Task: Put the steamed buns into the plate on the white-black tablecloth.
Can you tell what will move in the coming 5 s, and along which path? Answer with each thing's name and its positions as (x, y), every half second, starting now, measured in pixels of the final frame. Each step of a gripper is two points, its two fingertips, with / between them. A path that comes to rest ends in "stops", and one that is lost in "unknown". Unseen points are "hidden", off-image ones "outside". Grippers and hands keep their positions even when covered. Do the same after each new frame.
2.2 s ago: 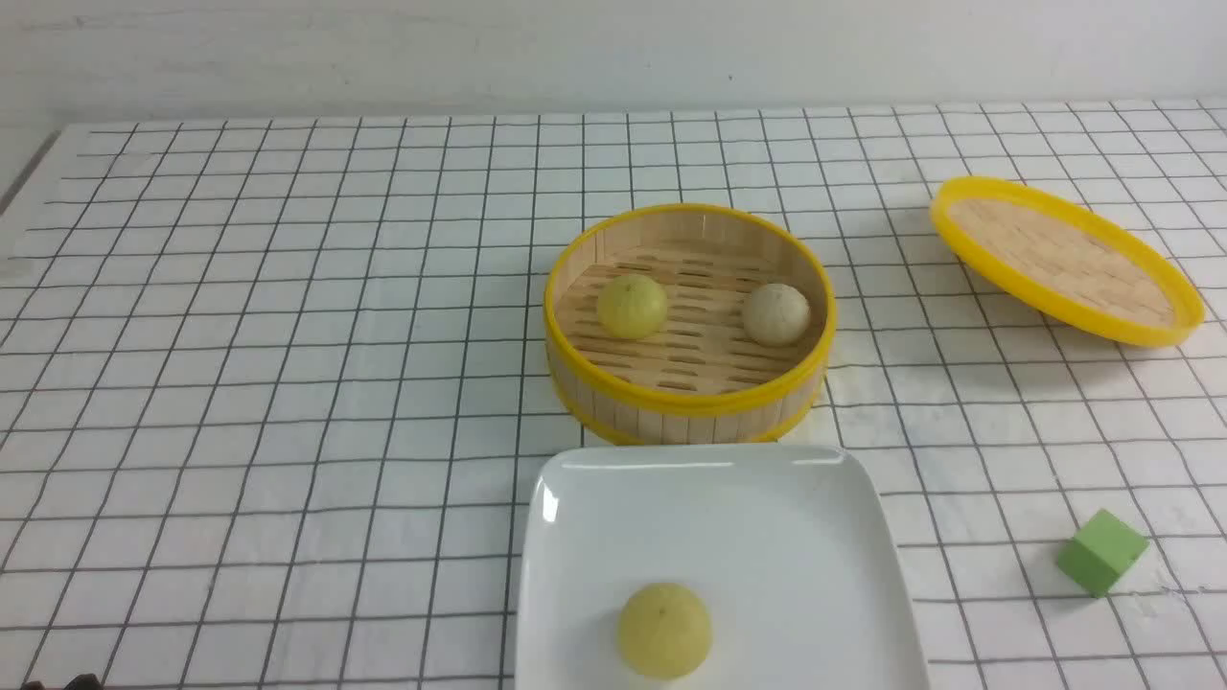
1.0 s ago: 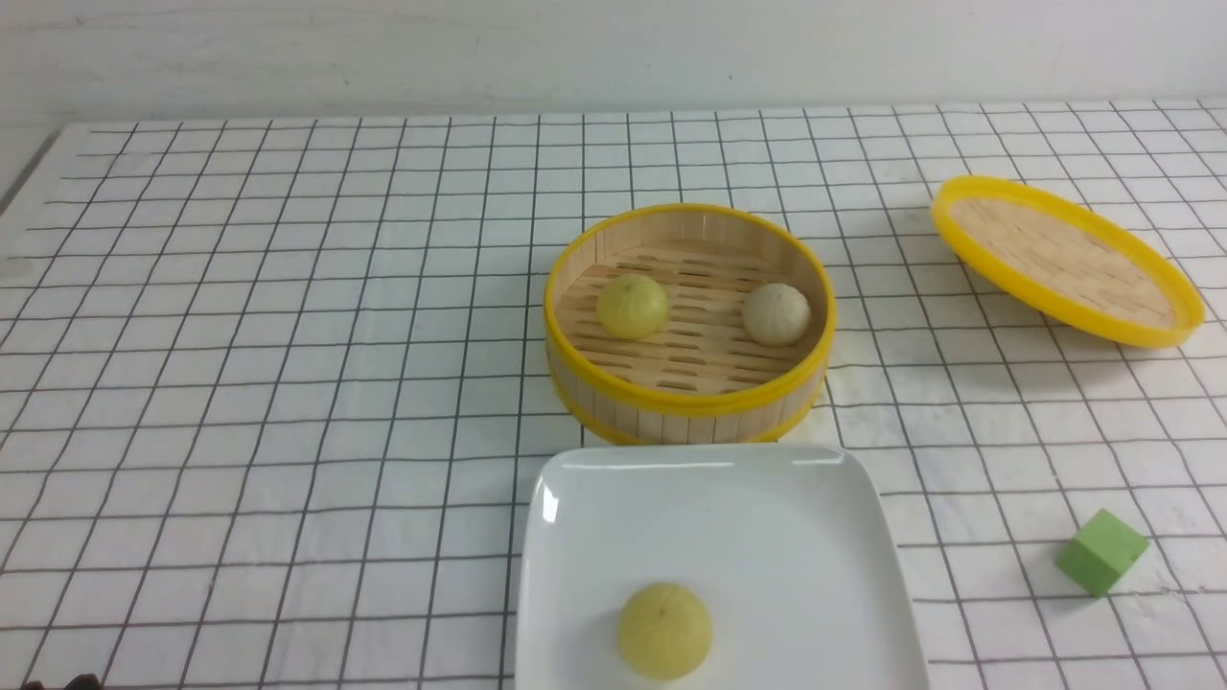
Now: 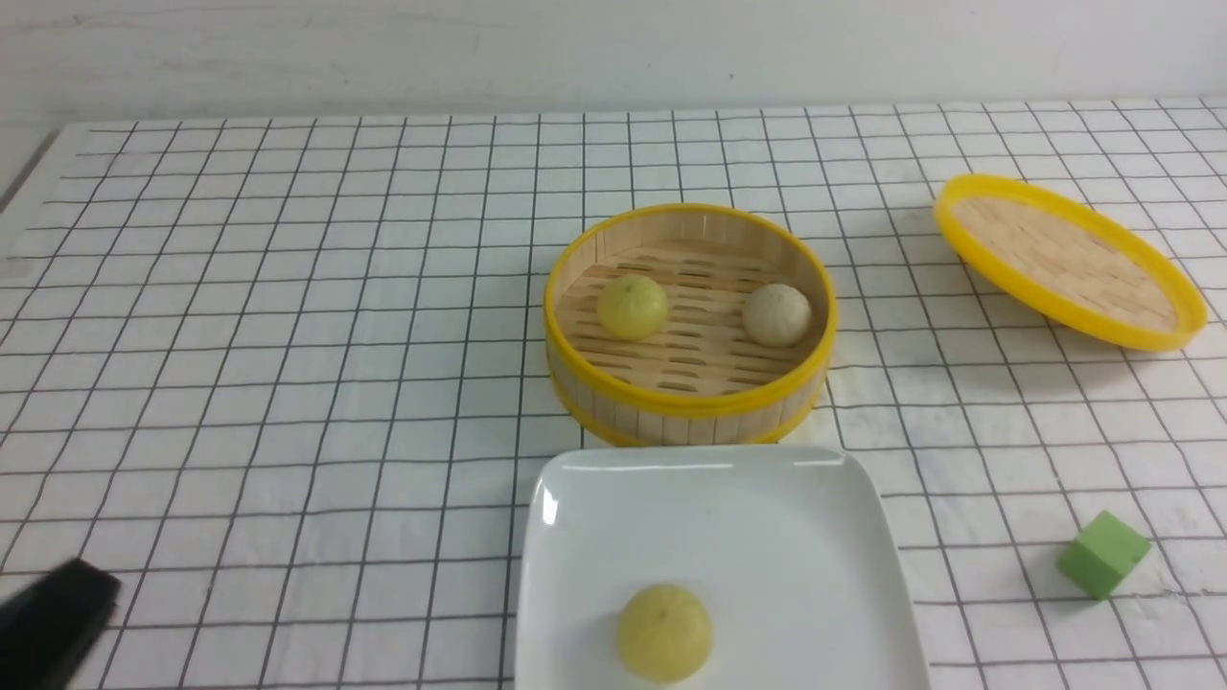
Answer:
white steamed bun: (776, 314) (776, 314) (776, 314) (774, 315) (775, 358) (786, 540) (759, 621) (756, 636) stops
yellow steamed bun: (631, 307) (631, 307) (631, 307) (631, 307) (631, 307) (631, 307) (631, 307) (631, 307) (631, 307) (632, 307) (600, 251)
robot's left gripper: (101, 610)/(103, 591) outside (251, 621)/(253, 620) (240, 624)/(245, 622) (217, 642)/(224, 640) (216, 631)/(226, 629) (217, 618)/(230, 615) (343, 552)/(356, 548) (516, 344)/(540, 343) (597, 292)/(647, 292) (606, 288)/(609, 288)
robot's right gripper: outside outside (873, 412)/(914, 405) (746, 318)/(785, 302) (795, 250)/(799, 249) (790, 544)/(794, 540) (755, 594)/(796, 549) (1186, 466)/(1186, 466) outside (1174, 604)/(1174, 603) (1167, 594)/(1169, 593)

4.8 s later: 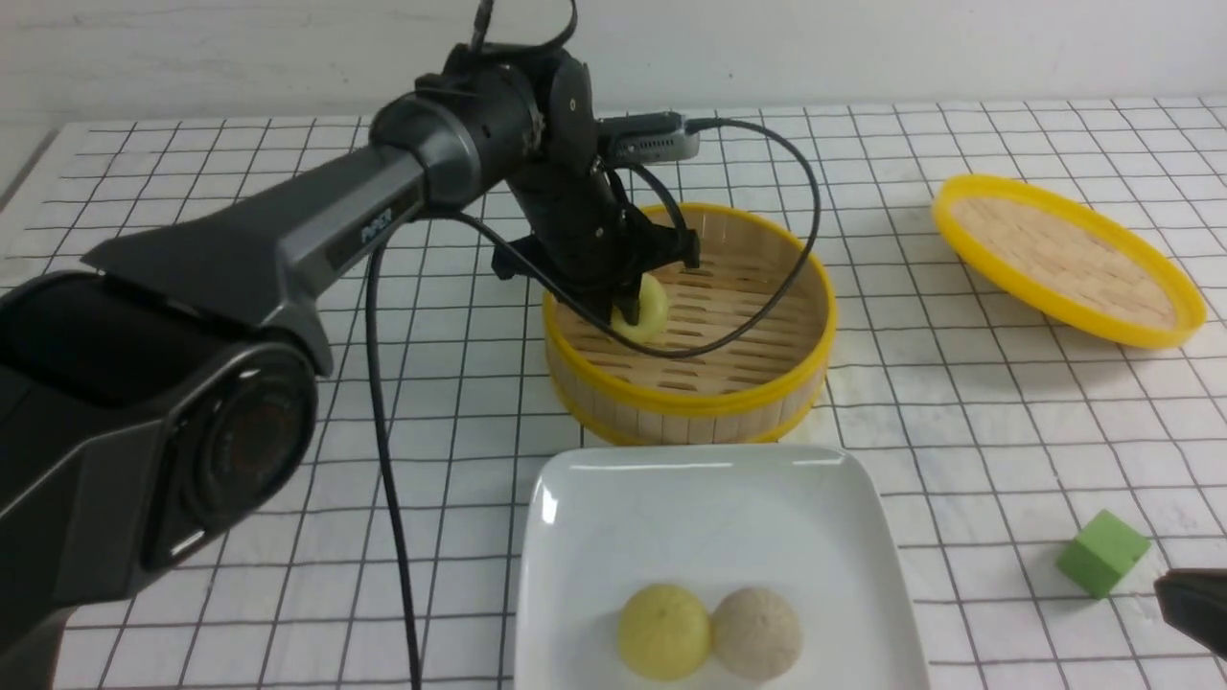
yellow steamed bun: (635, 307) (548, 169) (640, 508) (648, 513) stops
robot's left gripper: (617, 318)/(633, 317) (532, 168)/(535, 168) (628, 493)/(636, 495) (635, 476)/(698, 483) (646, 459)/(685, 463) (655, 473)/(656, 473) (635, 459)/(636, 460) (626, 421)/(629, 422) (468, 283)/(475, 284) (95, 340)/(107, 342) (218, 615)/(221, 615)
robot's right gripper: (1168, 594)/(1169, 593) (1168, 592)/(1169, 591) (1167, 591)/(1170, 589) outside outside outside outside outside outside outside outside

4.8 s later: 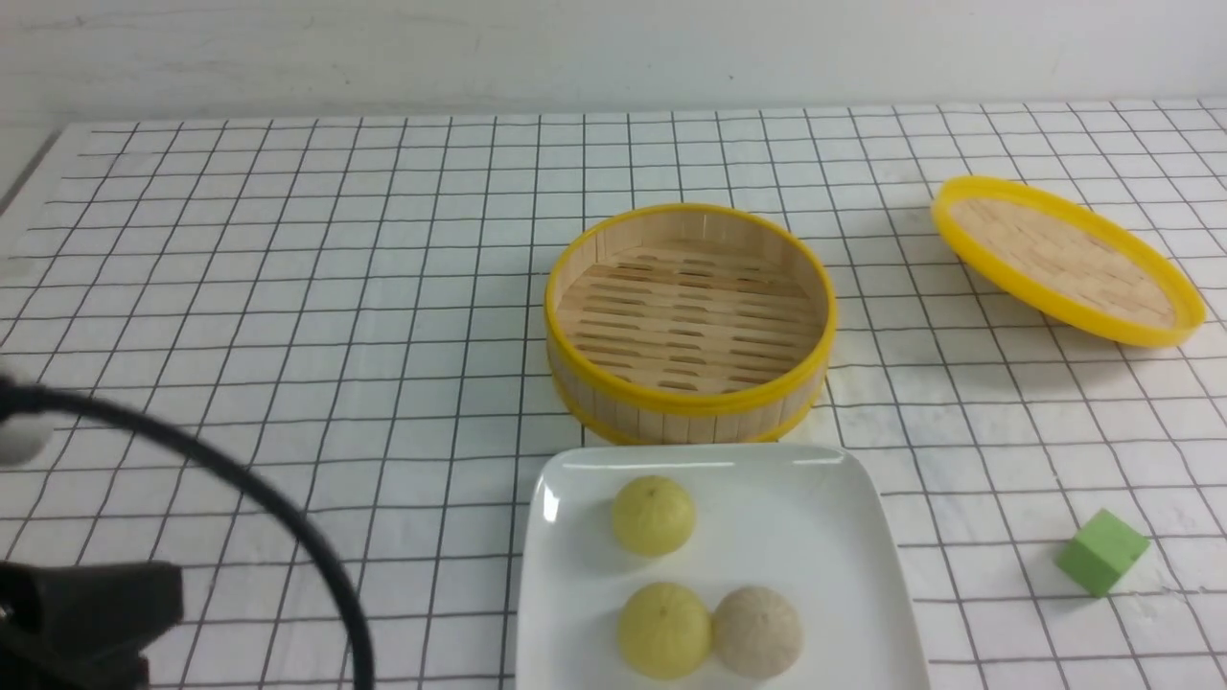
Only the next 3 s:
robot's left gripper: (152, 577)/(157, 578) (211, 670)/(214, 670) (201, 609)/(207, 609) (58, 686)/(69, 685) outside stops

